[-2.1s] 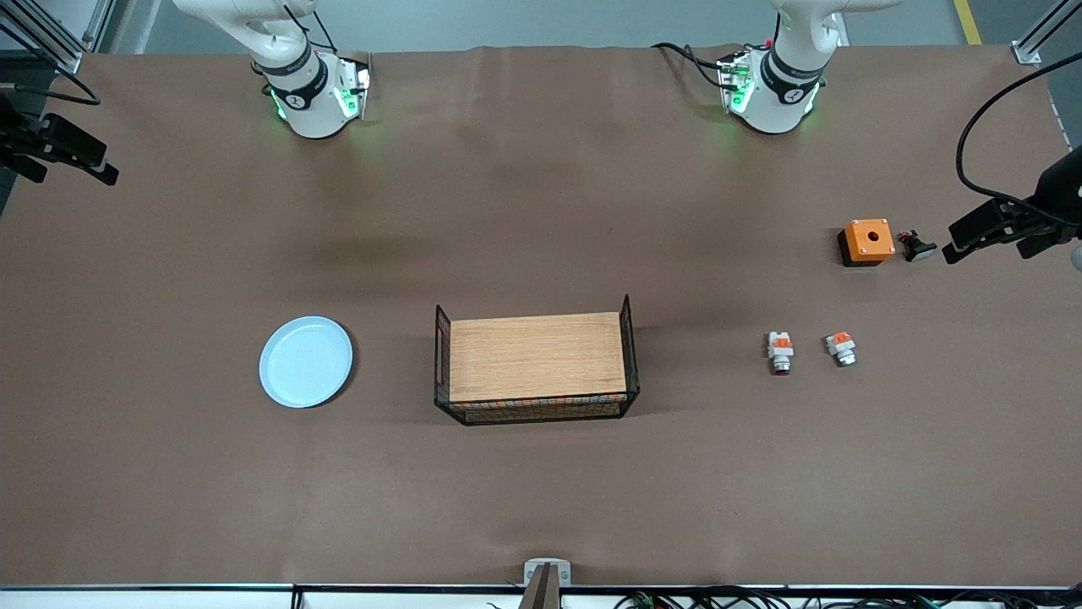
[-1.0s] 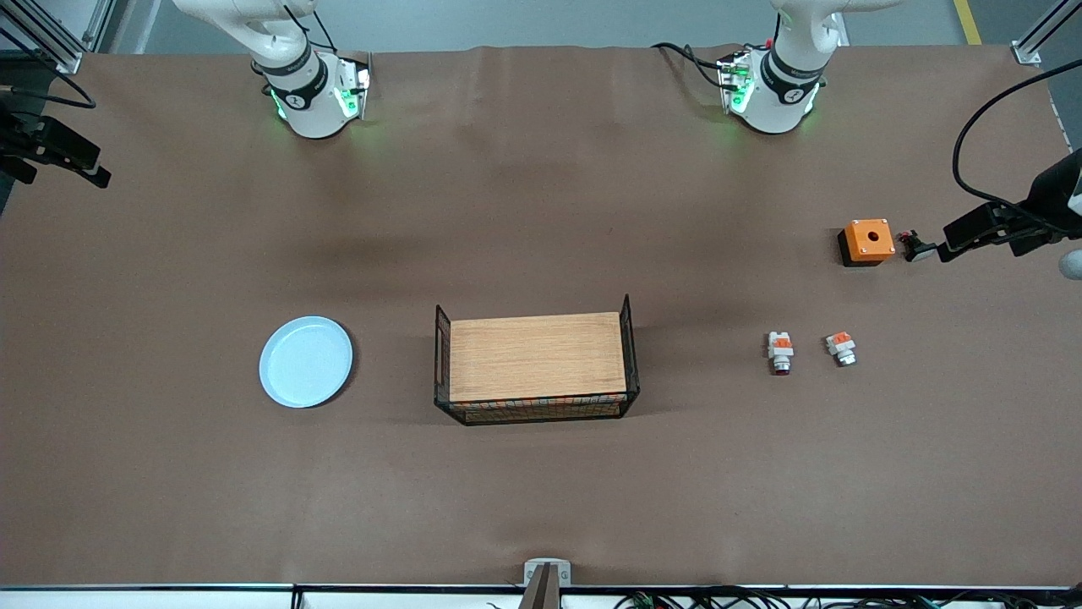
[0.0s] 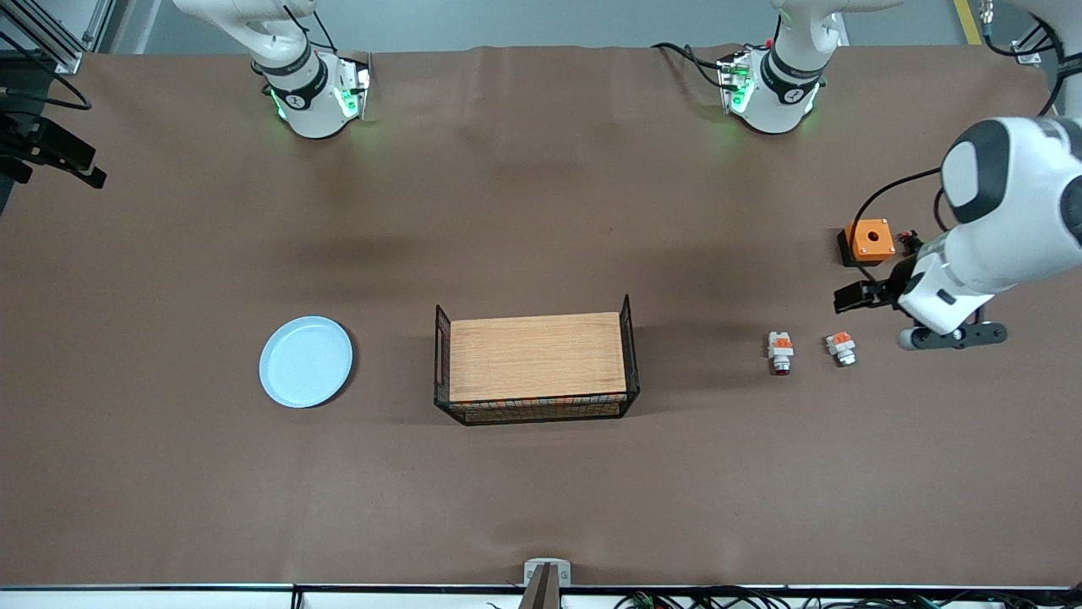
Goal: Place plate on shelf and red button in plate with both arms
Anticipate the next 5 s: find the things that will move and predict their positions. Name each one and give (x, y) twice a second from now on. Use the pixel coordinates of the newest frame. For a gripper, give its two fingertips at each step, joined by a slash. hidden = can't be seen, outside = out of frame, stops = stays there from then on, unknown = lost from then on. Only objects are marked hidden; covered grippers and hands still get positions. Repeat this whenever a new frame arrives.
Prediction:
light blue plate: (306, 362) (306, 362) (306, 362) (306, 362) (306, 362) (306, 362) (306, 362) (306, 362) (306, 362) (303, 366) (276, 358)
robot's left gripper: (840, 308)/(893, 304) (802, 334)/(850, 332) (778, 354)/(823, 352) (765, 358)/(809, 356) (760, 354)/(803, 354) (757, 352)/(800, 352) (760, 351)/(794, 351) (766, 351)/(785, 351) (768, 352)/(787, 352) (772, 356)/(791, 356) (779, 357)/(799, 357)
robot's right gripper: (32, 177)/(101, 182) (30, 176)/(99, 181) (27, 178)/(96, 183) (73, 251)/(136, 255) (136, 314)/(190, 318) (189, 334)/(235, 339) (222, 347)/(264, 353) (243, 350)/(283, 356) (255, 352)/(280, 356) (262, 361)/(264, 362) (229, 342)/(230, 343)

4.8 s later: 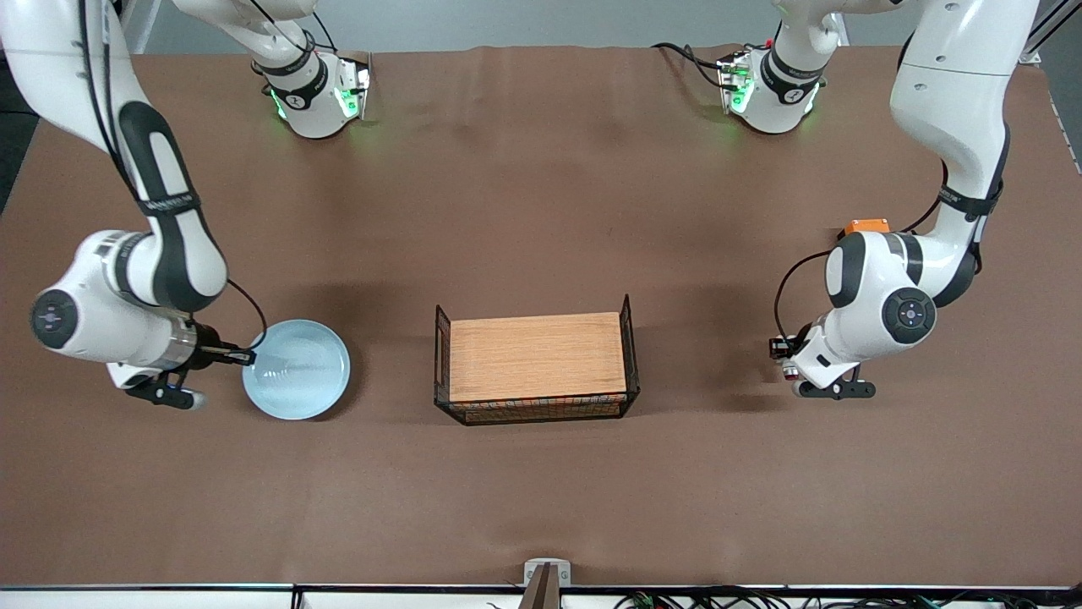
light blue plate: (296, 369) (246, 341) (318, 315) (391, 288) (454, 291) (489, 310) (510, 333) (522, 342) stops
red button with white and orange body: (786, 359) (795, 362) (807, 361) (819, 361) (835, 352) (839, 334) (832, 329) (831, 328) (832, 328) (825, 327) (812, 326)
robot's left gripper: (776, 355)/(795, 355) (783, 359)/(803, 359) (791, 356)/(811, 356) (802, 356)/(824, 355) (819, 351)/(841, 349) (829, 332)/(853, 327) (819, 332)/(842, 325) (817, 332)/(839, 325) (817, 332)/(839, 325) (817, 332)/(839, 325) (807, 330)/(829, 322)
robot's right gripper: (248, 357)/(249, 357) (199, 314)/(200, 315) (243, 252)/(244, 254) (366, 218)/(366, 220) (454, 230)/(454, 232) (499, 252)/(499, 254) (522, 281)/(522, 283) (537, 289)/(537, 291) (540, 297)/(540, 299) (548, 291)/(541, 318) (543, 277)/(536, 324)

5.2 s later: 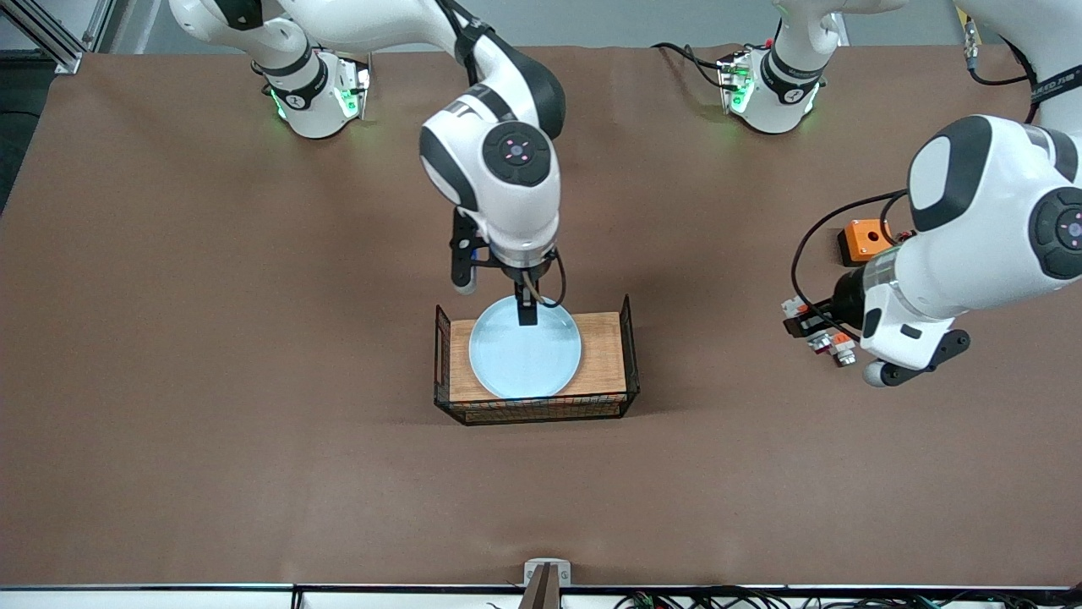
red button with white and orange body: (806, 325) (753, 311) (696, 302) (634, 302) (573, 320) (543, 340) (539, 348) (537, 351) (534, 360) stops
robot's left gripper: (789, 327)/(811, 317) (738, 315)/(756, 300) (693, 313)/(704, 291) (629, 317)/(634, 293) (566, 340)/(569, 317) (529, 358)/(533, 337) (531, 366)/(535, 345) (529, 367)/(533, 343) (529, 382)/(536, 333) (583, 398)/(586, 345) (633, 396)/(655, 351)
robot's right gripper: (527, 266)/(528, 316) (437, 253)/(460, 305) (277, 255)/(325, 296) (156, 249)/(213, 275) (89, 254)/(149, 270) (80, 277)/(138, 289) (69, 271)/(129, 282) (61, 273)/(123, 282) (43, 251)/(109, 261) (19, 214)/(88, 224) (38, 190)/(106, 197)

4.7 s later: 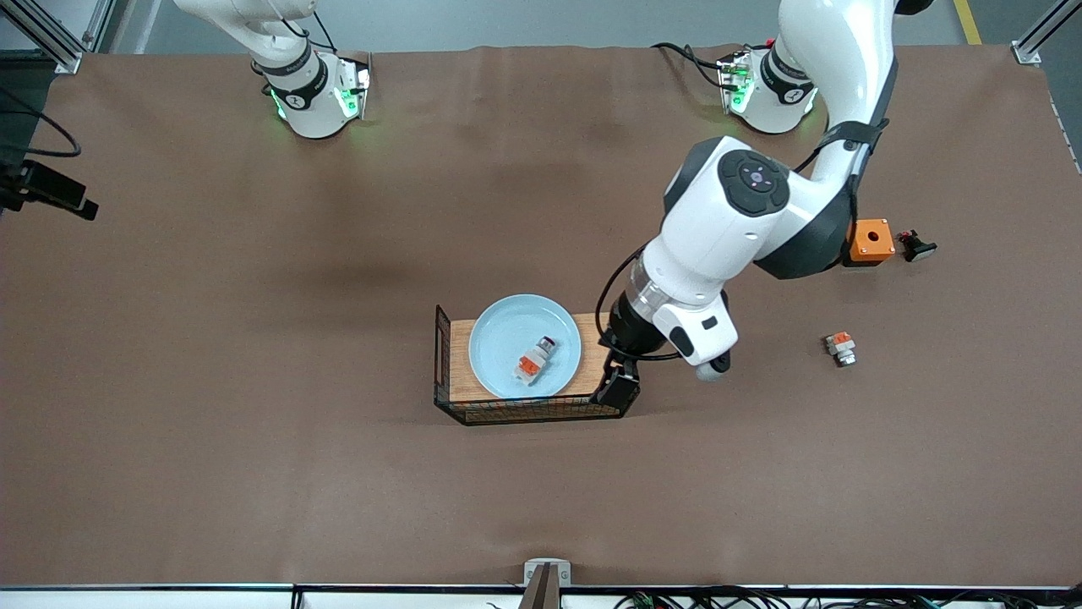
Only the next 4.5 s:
robot's left gripper: (596, 400)/(603, 347) (657, 384)/(689, 346) (771, 352)/(813, 324) (878, 299)/(932, 287) (926, 268)/(985, 261) (943, 274)/(1005, 268) (942, 285)/(1004, 280) (947, 284)/(1010, 278) (945, 261)/(1013, 254) (947, 250)/(1018, 242)
robot's right gripper: (25, 204)/(93, 213) (36, 189)/(104, 196) (31, 191)/(104, 194) stops

